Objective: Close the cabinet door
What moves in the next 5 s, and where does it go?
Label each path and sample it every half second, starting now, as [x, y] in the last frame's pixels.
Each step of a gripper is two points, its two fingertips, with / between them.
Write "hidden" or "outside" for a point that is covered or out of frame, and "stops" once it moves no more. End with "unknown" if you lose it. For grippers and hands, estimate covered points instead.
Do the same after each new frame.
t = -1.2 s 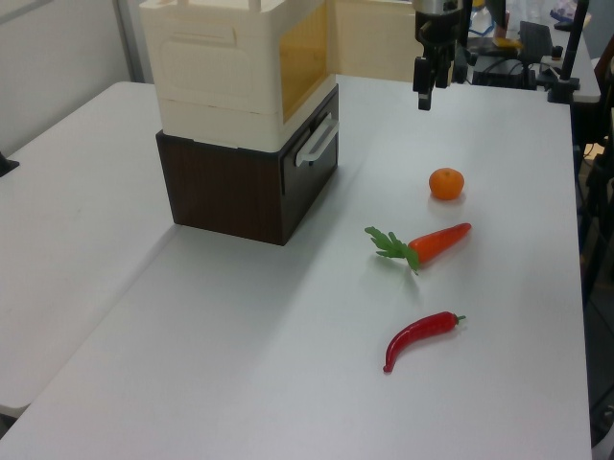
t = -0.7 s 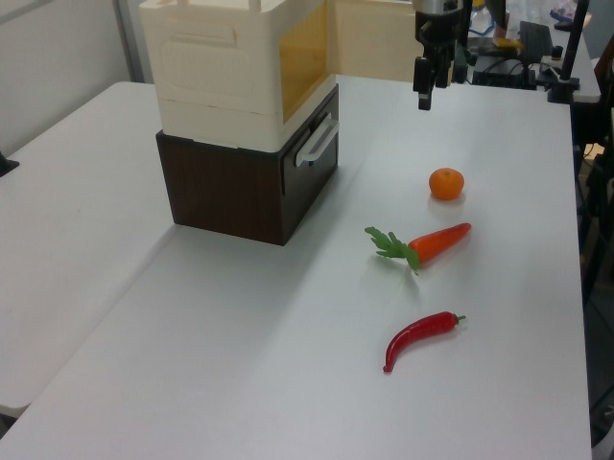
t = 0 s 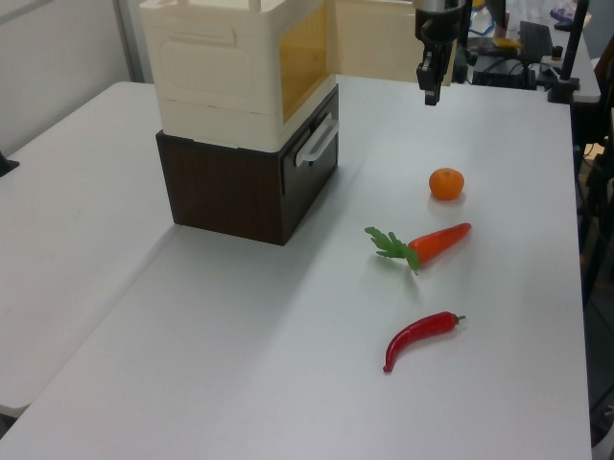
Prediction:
cream cabinet door: [393, 40] [393, 40] [393, 40] [393, 40] [393, 40] [355, 57] [313, 60] [307, 59] stops
gripper: [434, 102]/[429, 108] [422, 70]/[422, 70] outside outside [410, 8]/[410, 8] [369, 24]/[369, 24] [328, 25]/[327, 25] [331, 35]/[330, 35] [383, 76]/[383, 77] [427, 90]/[426, 91] [435, 83]/[427, 95]

